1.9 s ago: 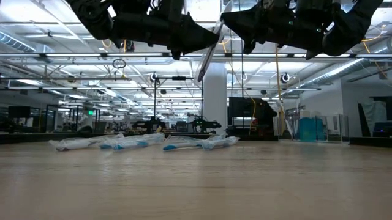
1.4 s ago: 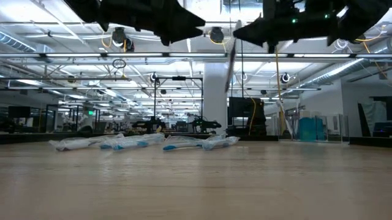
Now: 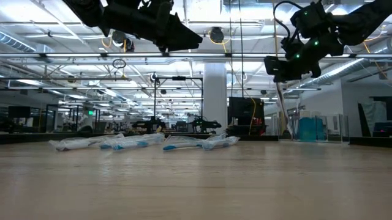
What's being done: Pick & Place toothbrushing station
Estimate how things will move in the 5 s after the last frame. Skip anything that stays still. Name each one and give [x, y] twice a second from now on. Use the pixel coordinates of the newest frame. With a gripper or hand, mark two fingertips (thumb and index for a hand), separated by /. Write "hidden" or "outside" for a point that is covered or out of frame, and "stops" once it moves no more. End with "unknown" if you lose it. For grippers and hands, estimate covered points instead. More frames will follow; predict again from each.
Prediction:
wrapped grey toothbrush: [283, 106] [288, 114] [290, 112] [291, 111] [292, 111] [293, 112] [294, 112] [294, 113] [293, 113] [298, 113] [299, 112]
robot's right gripper: [275, 81]/[276, 81] [287, 94]/[287, 94] [286, 92]/[290, 93] [281, 84]/[292, 87] [282, 94]/[294, 96] [287, 77]/[298, 77] [271, 72]/[276, 76] [289, 90]/[290, 90] [299, 90]/[299, 90] [308, 86]/[308, 86] [280, 58]/[280, 58]

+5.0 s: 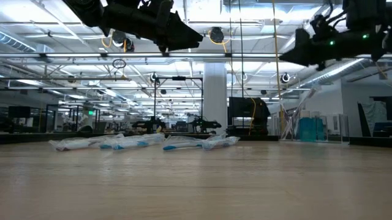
wrapped grey toothbrush: [85, 143] [85, 143] [83, 143] [81, 143] [79, 143] [76, 142] [74, 142] [81, 138] [100, 124] [160, 73] [210, 32]
robot's left gripper: [199, 45]/[202, 39] [153, 104]/[154, 100] [97, 123]/[104, 120] [75, 141]/[81, 141] [65, 145]/[67, 149] [64, 142]/[66, 148] [64, 145]/[66, 150] [65, 147]/[66, 148] [74, 129]/[75, 130] [158, 82]/[158, 82] [214, 41]/[214, 40]
robot's right gripper: [280, 58]/[280, 58] [276, 26]/[275, 27] [273, 27]/[273, 28] [274, 26]/[273, 27] [274, 27]/[273, 28] [273, 27]/[273, 28] [274, 27]/[273, 28] [273, 27]/[273, 28] [274, 27]/[273, 28] [273, 27]/[273, 28] [271, 33]/[271, 34]

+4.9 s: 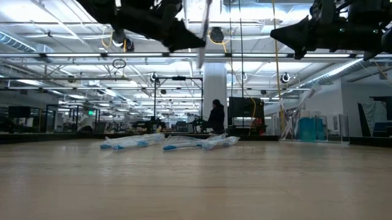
wrapped grey toothbrush: [205, 29] [225, 41] [227, 47] [228, 49] [228, 55] stops
robot's left gripper: [206, 45]/[206, 44] [227, 63]/[227, 63] [228, 66]/[228, 65] [230, 65]/[230, 64] [228, 71]/[228, 71] stops
robot's right gripper: [272, 32]/[272, 33] [262, 44]/[262, 49] [247, 34]/[247, 44] [231, 30]/[231, 40] [227, 28]/[226, 39] [227, 30]/[226, 38] [224, 32]/[224, 39] stops

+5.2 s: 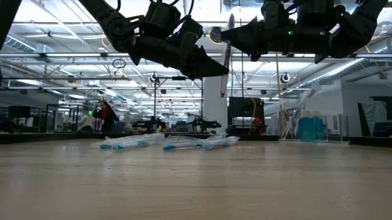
wrapped grey toothbrush: [227, 55] [227, 55] [227, 55] [227, 55] [227, 55] [227, 55] [227, 55] [227, 55] [229, 57] [231, 60] [247, 69]
gloved hand on the left: [100, 102]/[100, 101] [101, 103]/[102, 101] outside [110, 113]/[109, 112] [107, 111]/[107, 110] [104, 110]/[104, 108] [105, 109]/[104, 108] [106, 108]/[105, 107] [106, 107]/[106, 106] [107, 106]/[106, 105] [105, 104]/[104, 103]
gloved hand on the right: outside outside [96, 126]/[95, 127] [97, 127]/[96, 129] [97, 125]/[96, 126] [97, 123]/[96, 124] [101, 121]/[100, 123] [105, 120]/[104, 122] [105, 122]/[104, 124] [105, 124]/[103, 125] [103, 124]/[101, 126]
robot's right gripper: [224, 33]/[224, 36] [224, 34]/[224, 35] [224, 34]/[224, 35] [224, 34]/[224, 35] [224, 35]/[224, 36] [224, 35]/[224, 36] [224, 35]/[224, 36] [224, 35]/[224, 36] [224, 35]/[224, 36] [226, 47]/[226, 47] [236, 50]/[236, 50]

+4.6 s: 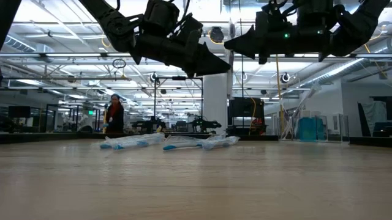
wrapped grey toothbrush: [231, 61] [251, 71] [272, 82] [289, 96] [293, 108] [291, 112] [288, 114] [286, 115] stops
gloved hand on the left: [107, 106]/[106, 105] [105, 104]/[104, 103] [103, 102]/[101, 101] [98, 96]/[96, 94] [97, 95]/[96, 93] [96, 96]/[95, 94] [93, 94]/[91, 93] [90, 92]/[87, 91] [85, 88]/[82, 88] [80, 85]/[77, 84] [81, 81]/[79, 79]
gloved hand on the right: [105, 125]/[103, 126] [102, 124]/[100, 126] [100, 124]/[98, 125] [90, 119]/[88, 122] [79, 119]/[77, 121] [76, 120]/[74, 122] [76, 119]/[74, 122] [75, 119]/[72, 121] [66, 116]/[63, 119] [56, 114]/[53, 117] [61, 108]/[58, 110]
robot's right gripper: [227, 48]/[227, 48] [239, 49]/[240, 49] [264, 61]/[265, 61] [289, 75]/[290, 76] [292, 85]/[292, 85] [289, 100]/[290, 100] [288, 103]/[290, 103] [286, 100]/[293, 101] [283, 82]/[292, 83] [271, 69]/[278, 72] [258, 43]/[254, 52]

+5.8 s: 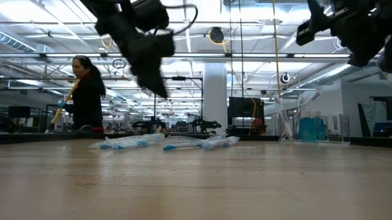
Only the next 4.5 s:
wrapped blue toothbrush: [127, 142] [127, 142] [127, 142] [127, 142] [127, 142] [130, 141] [146, 114] [183, 54] [206, 47] [230, 39]
gloved hand on the left: [79, 80]/[77, 79] [70, 74]/[68, 74] outside outside outside [63, 83]/[61, 82] [52, 59]/[50, 55] [47, 59]/[45, 55] [75, 80]/[72, 78] [102, 100]/[100, 102]
gloved hand on the right: [61, 103]/[59, 106] [42, 99]/[39, 101] [28, 108]/[26, 110] [15, 117]/[13, 119] [1, 125]/[0, 128] [30, 112]/[26, 117] [48, 97]/[45, 101] [65, 100]/[64, 105] [103, 115]/[103, 118] [140, 129]/[142, 132]
robot's left gripper: [166, 99]/[166, 96] [117, 125]/[121, 125] [123, 129]/[126, 129] [116, 149]/[119, 150] [112, 150]/[115, 151] [113, 150]/[113, 150] [134, 117]/[134, 118] [173, 65]/[173, 64] [215, 45]/[215, 44] [233, 53]/[233, 52]
robot's right gripper: outside outside outside outside/[301, 1] outside/[299, 3] outside/[299, 4] outside/[297, 6] [294, 13]/[285, 24] [283, 27]/[277, 37] [275, 24]/[268, 38]

